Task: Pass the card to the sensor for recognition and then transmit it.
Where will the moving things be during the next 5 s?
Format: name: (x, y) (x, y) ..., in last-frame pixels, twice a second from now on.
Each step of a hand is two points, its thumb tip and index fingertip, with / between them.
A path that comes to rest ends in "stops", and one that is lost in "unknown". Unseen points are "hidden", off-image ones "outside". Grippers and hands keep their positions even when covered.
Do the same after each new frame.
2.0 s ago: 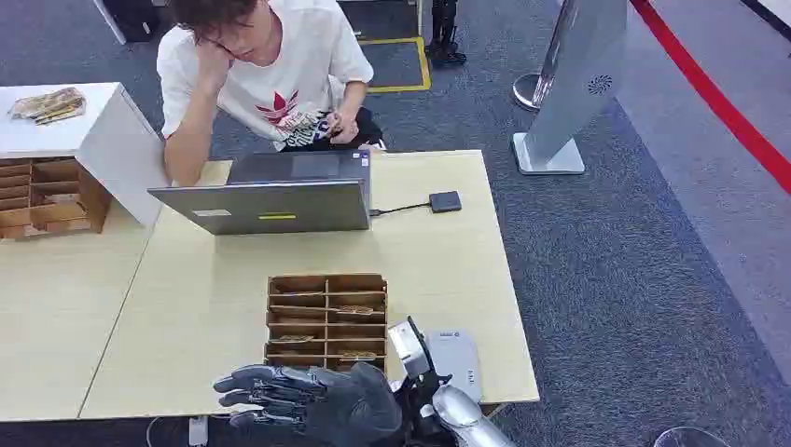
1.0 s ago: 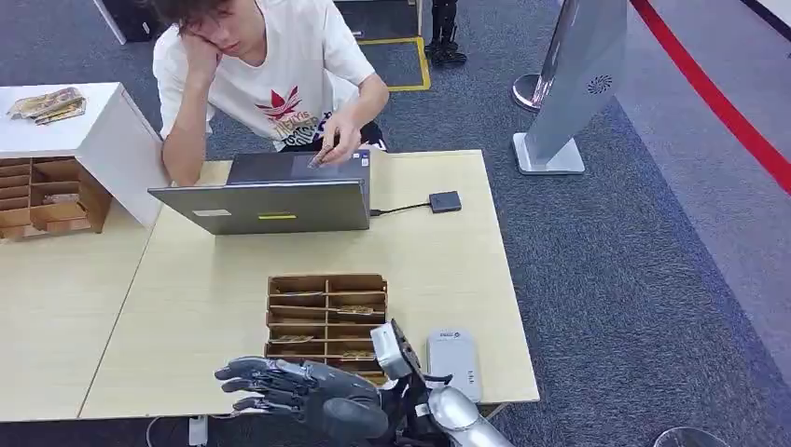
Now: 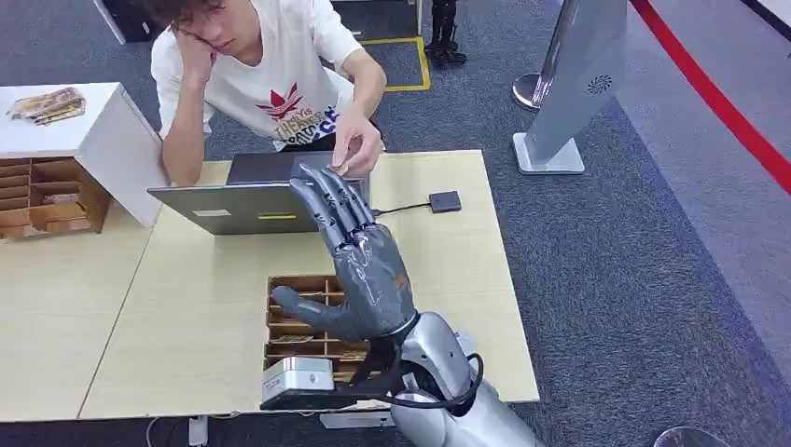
yellow printed card: (329, 173) (326, 193) (292, 234) (289, 242) (287, 242) (292, 244) (294, 250) (323, 261) (398, 277) (436, 294) (449, 309)
robot hand: (273, 293)/(292, 183) (282, 263)/(248, 184) (287, 255)/(244, 198) (287, 252)/(262, 228) (289, 250)/(269, 232) (292, 251)/(276, 237) (297, 253)/(290, 238) (331, 259)/(335, 241) (406, 276)/(411, 258) (441, 295)/(443, 279) (452, 311)/(452, 295)
human hand on the left: (183, 30)/(183, 25) (180, 28)/(179, 23) (178, 28)/(175, 22) (177, 27)/(173, 22) (178, 28)/(174, 22) (179, 29)/(177, 24) (187, 32)/(188, 28) (195, 34)/(201, 33) (198, 37)/(206, 37) stops
human hand on the right: (335, 165)/(342, 172) (332, 180)/(341, 186) (305, 195)/(325, 210) (304, 206)/(326, 219) (308, 211)/(332, 221) (320, 181)/(340, 188) (346, 140)/(359, 145) (362, 148)/(376, 152) stops

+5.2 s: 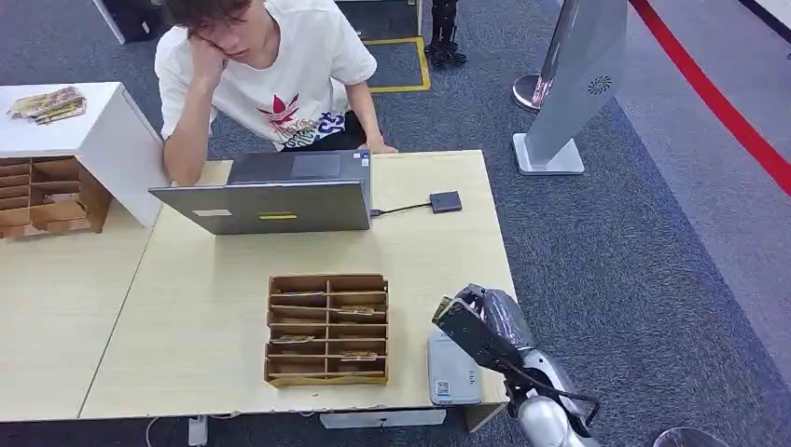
yellow printed card: (454, 314) (455, 341) (470, 354) (467, 358) (458, 356) stops
robot hand: (457, 316)/(456, 300) (460, 341)/(462, 322) (475, 351)/(477, 332) (472, 354)/(476, 335) (462, 352)/(467, 332) stops

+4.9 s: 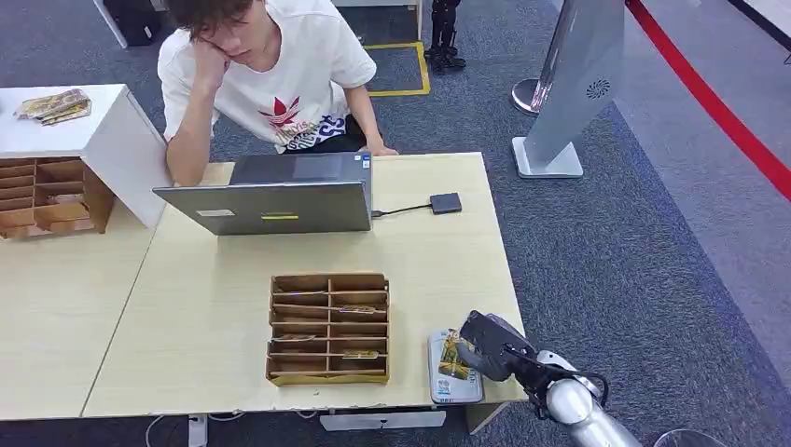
yellow printed card: (456, 354) (456, 354) (456, 354) (456, 354) (456, 354) (456, 354) (456, 354) (456, 354) (454, 352) (444, 339) (433, 326)
robot hand: (460, 348)/(463, 330) (460, 348)/(463, 330) (460, 348)/(463, 330) (460, 348)/(463, 330) (460, 348)/(463, 330) (460, 348)/(463, 330) (460, 348)/(463, 330) (460, 348)/(463, 330) (458, 346)/(461, 327) (452, 333)/(451, 315) (445, 321)/(440, 303)

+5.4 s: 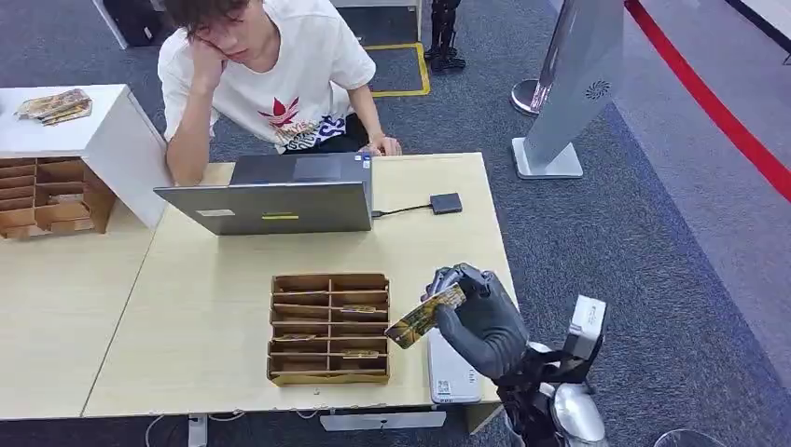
yellow printed card: (425, 316) (370, 240) (315, 164) (302, 163) (300, 165) (338, 158) (395, 161) (404, 169) stops
robot hand: (440, 311)/(431, 293) (382, 239)/(374, 219) (324, 167)/(316, 146) (295, 170)/(292, 152) (295, 174)/(289, 152) (294, 207)/(281, 148) (279, 242)/(279, 151) (269, 265)/(293, 162) (306, 296)/(317, 220) (326, 304)/(330, 258) (340, 305)/(340, 288)
human hand on the left: (199, 38)/(206, 38) (197, 37)/(203, 36) (195, 36)/(200, 35) (192, 35)/(194, 32) (190, 35)/(192, 31) (191, 35)/(194, 32) (198, 38)/(204, 36) (206, 42)/(216, 43) (209, 43)/(219, 44) stops
human hand on the right: (362, 151)/(381, 153) (345, 138)/(360, 143) (329, 126)/(339, 133) (320, 151)/(331, 158) (324, 158)/(337, 165) (337, 150)/(349, 155) (391, 148)/(401, 151) (398, 151)/(406, 157) (370, 151)/(386, 154) (363, 151)/(381, 153) (363, 151)/(380, 153)

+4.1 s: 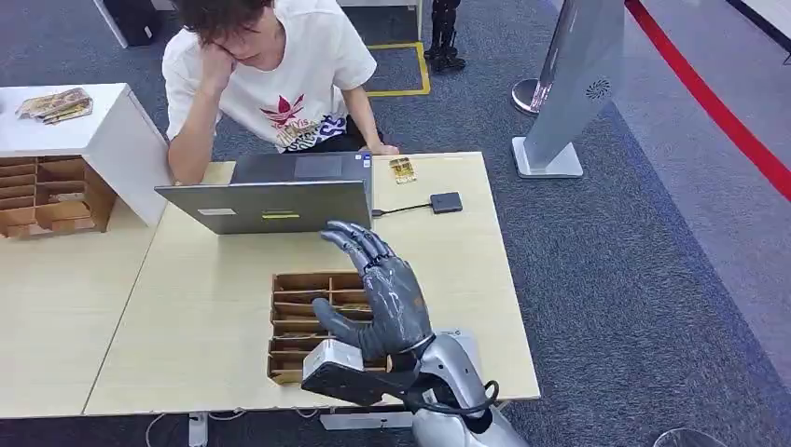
yellow printed card: (357, 311) (357, 311) (357, 311) (357, 311) hidden hidden hidden hidden (362, 309) (368, 302) (367, 298)
robot hand: (315, 303)/(323, 233) (329, 304)/(332, 264) (342, 305)/(342, 294) (337, 313)/(330, 273) (337, 312)/(335, 290) (335, 316)/(331, 292) (337, 320)/(334, 294) (344, 322)/(336, 303) (351, 315)/(347, 304) (362, 307)/(360, 296) (364, 305)/(362, 293)

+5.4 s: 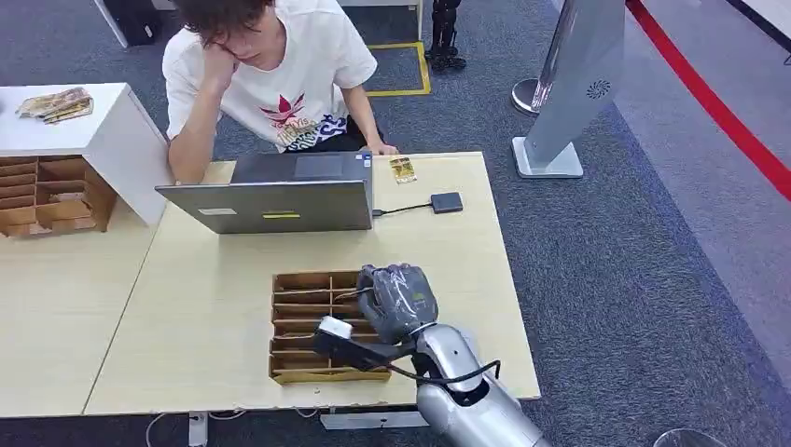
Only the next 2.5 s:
yellow printed card: (361, 291) (359, 262) (358, 243) (342, 212) (320, 143) (336, 141)
robot hand: (362, 298)/(361, 286) (382, 268)/(381, 258) (390, 249)/(389, 240) (373, 217)/(372, 206) (344, 149)/(340, 135) (350, 158)/(349, 128)
human hand on the left: (211, 46)/(222, 47) (208, 44)/(219, 44) (203, 41)/(212, 40) (195, 36)/(200, 35) (190, 35)/(192, 31) (189, 35)/(190, 31)
human hand on the right: (363, 151)/(379, 153) (363, 151)/(380, 153) (358, 128)/(371, 135) (326, 115)/(340, 125) (314, 131)/(324, 140) (339, 136)/(351, 142)

